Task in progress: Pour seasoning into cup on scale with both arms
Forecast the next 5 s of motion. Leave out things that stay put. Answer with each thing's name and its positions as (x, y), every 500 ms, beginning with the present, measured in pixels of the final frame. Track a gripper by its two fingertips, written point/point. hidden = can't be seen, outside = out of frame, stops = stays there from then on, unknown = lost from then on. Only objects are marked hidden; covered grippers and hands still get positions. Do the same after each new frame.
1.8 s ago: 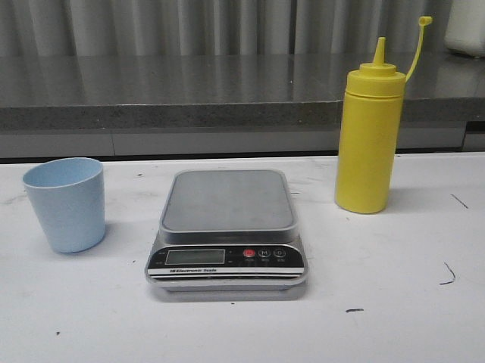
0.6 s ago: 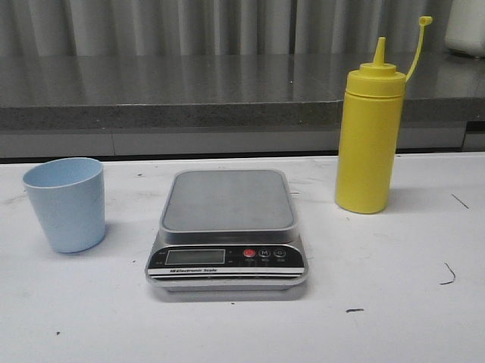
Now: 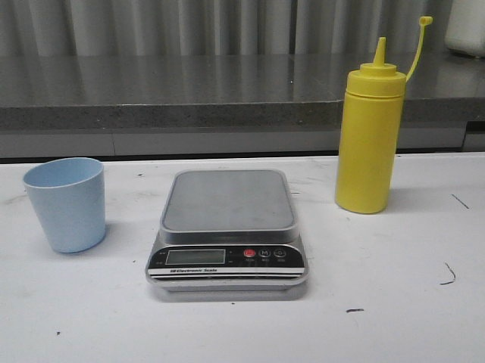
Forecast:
light blue plastic cup: (67, 205) (67, 205) (67, 205) (67, 205) (67, 205) (67, 205) (67, 205) (68, 203) (84, 178) (150, 104) (221, 150)
robot's left gripper: outside outside outside outside outside outside outside/(43, 169) (28, 189)/(61, 192) (44, 183)/(46, 183) (133, 67)/(135, 68) (196, 135)/(198, 136)

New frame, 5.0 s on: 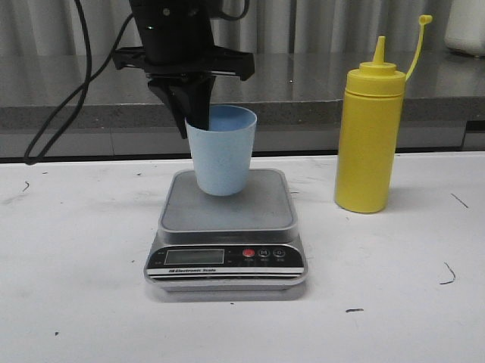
robot's left gripper: (196, 135)/(198, 136) (188, 138)/(211, 142) (150, 27)/(185, 28) outside outside stops
robot's right gripper: outside outside outside outside outside outside outside (439, 99)/outside (386, 158)/(441, 149) (352, 160)/(401, 155) (328, 153)/(372, 150)

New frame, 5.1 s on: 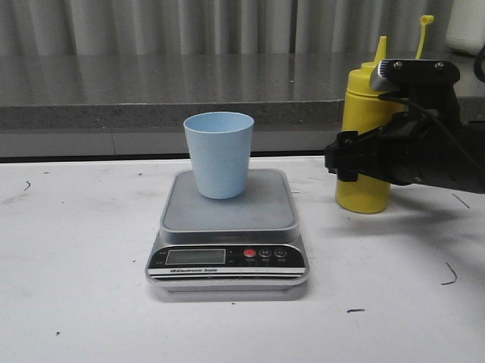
yellow squeeze bottle: (370, 135) (374, 131) (381, 52) (355, 83) (343, 77) (344, 55) (337, 50) (349, 56) (430, 45) (411, 77) (391, 110)
robot's right gripper: (326, 154)/(369, 151) (332, 153)/(370, 148) (355, 85)/(386, 60) (351, 113)/(356, 73) (352, 100)/(347, 60) (362, 66)/(344, 28) (351, 65)/(335, 25) (343, 87)/(359, 48) (397, 75)/(438, 57) (359, 133)/(396, 118) (337, 148)/(373, 137)

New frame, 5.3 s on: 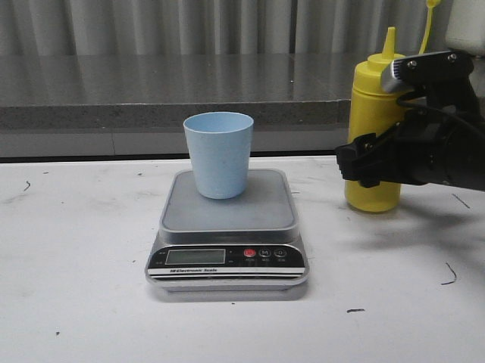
yellow squeeze bottle: (380, 129) (385, 138) stops
robot's right gripper: (336, 154)/(372, 145) (339, 160)/(382, 151) (378, 174)/(427, 164) outside outside outside stops

